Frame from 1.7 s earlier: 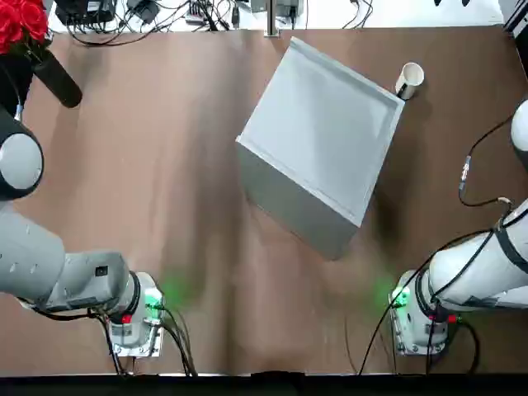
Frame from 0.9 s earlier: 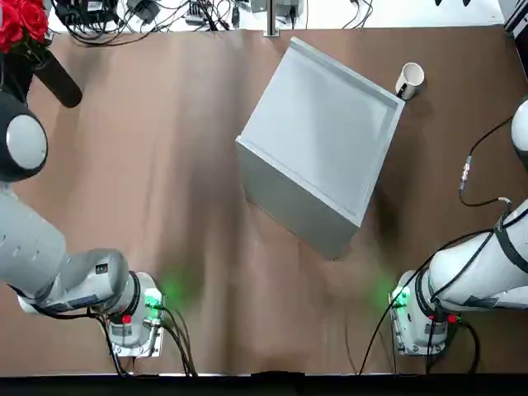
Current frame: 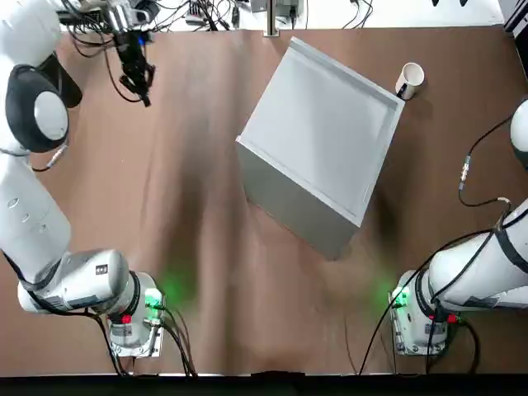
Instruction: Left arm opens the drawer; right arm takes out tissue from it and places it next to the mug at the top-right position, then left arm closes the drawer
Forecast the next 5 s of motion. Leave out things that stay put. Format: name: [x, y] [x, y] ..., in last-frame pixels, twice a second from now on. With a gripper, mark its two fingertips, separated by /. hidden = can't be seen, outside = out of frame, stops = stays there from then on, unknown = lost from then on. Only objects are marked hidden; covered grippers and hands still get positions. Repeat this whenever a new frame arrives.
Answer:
left gripper: [146, 106]/[149, 104] [190, 123]/[193, 121] [223, 135]/[226, 133] [238, 134]/[242, 132] [245, 130]/[249, 126] [248, 131]/[256, 123] [250, 134]/[263, 123] [252, 134]/[266, 122] [253, 134]/[267, 123] [253, 136]/[267, 124] [255, 136]/[265, 127]

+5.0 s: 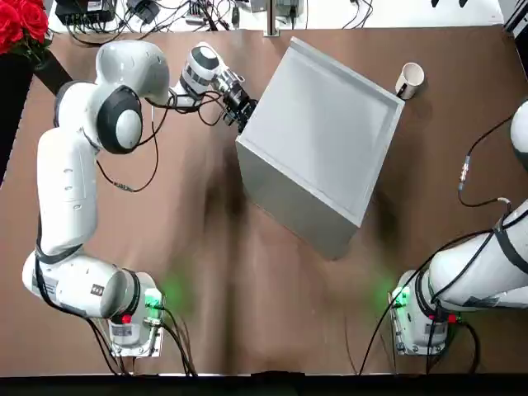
wooden drawer with grey front: hidden hidden hidden hidden hidden hidden [270, 111] [261, 106] [253, 101] [248, 97] [248, 97]
green and yellow tissue pack: hidden hidden hidden hidden hidden hidden [266, 102] [258, 98] [250, 93] [245, 90] [245, 90]
left gripper: [255, 136]/[265, 127] [256, 135]/[263, 129] [257, 134]/[262, 130] [257, 134]/[262, 130] [256, 132]/[260, 129] [243, 123]/[247, 120] [229, 114]/[233, 111] [220, 108]/[224, 104] [210, 103]/[215, 98] [194, 93]/[198, 88] [161, 68]/[166, 63]

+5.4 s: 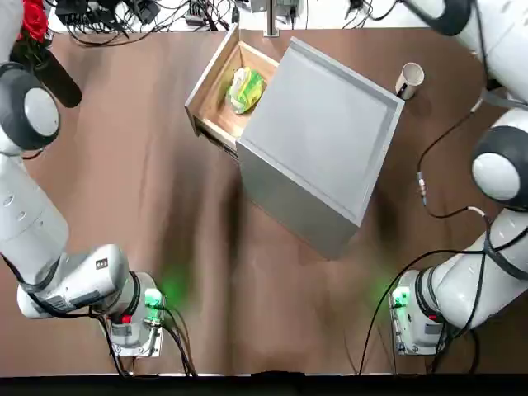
green and yellow tissue pack: [245, 90] [245, 90] [245, 90] [245, 90] [245, 90] [245, 90] [245, 91] [244, 91] [245, 87] [248, 64] [257, 28]
left gripper: [129, 36]/[139, 30] outside outside outside outside outside outside outside outside outside [117, 40]/[131, 38]
right gripper: [346, 19]/[361, 15] [283, 19]/[302, 32] [249, 24]/[269, 50] [238, 40]/[259, 63] [235, 57]/[257, 72] [234, 70]/[257, 81] [236, 78]/[255, 85] [239, 82]/[252, 87] [240, 76]/[252, 81] [241, 53]/[254, 57] [243, 28]/[255, 31]

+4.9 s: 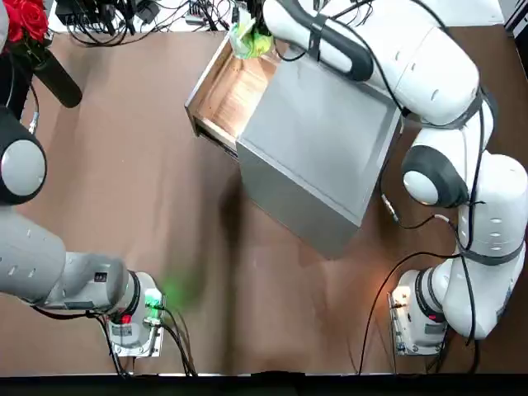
wooden drawer with grey front: [248, 97] [248, 97] [248, 97] [248, 97] [250, 99] [260, 105] [280, 118] hidden hidden hidden hidden
green and yellow tissue pack: [251, 38] [278, 2] [336, 0] [372, 11] [379, 44] [378, 65] [375, 76] [375, 80] stops
left gripper: [115, 35]/[133, 33] [122, 54]/[127, 51] [139, 75]/[143, 73] [173, 78]/[177, 76] [200, 71]/[203, 69] [221, 68]/[224, 66] [248, 80]/[250, 77] [263, 87]/[266, 84] [267, 90]/[270, 87] [265, 93]/[268, 89] [263, 96]/[266, 93]
right gripper: [243, 28]/[255, 31] outside outside outside [378, 37]/[385, 33] [376, 60]/[385, 57] [373, 73]/[384, 71] [369, 78]/[385, 77] [368, 64]/[389, 67] outside outside

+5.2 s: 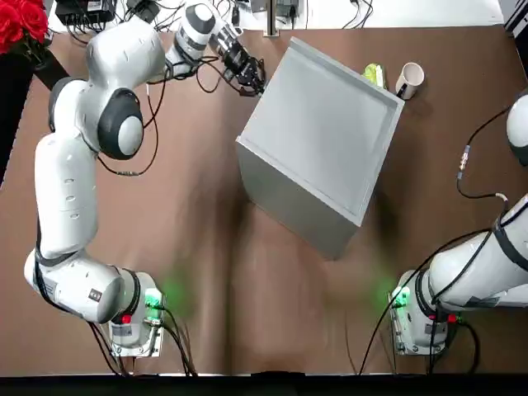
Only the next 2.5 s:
left gripper: [262, 97]/[266, 94] [228, 78]/[232, 75] [183, 42]/[190, 35] outside outside outside

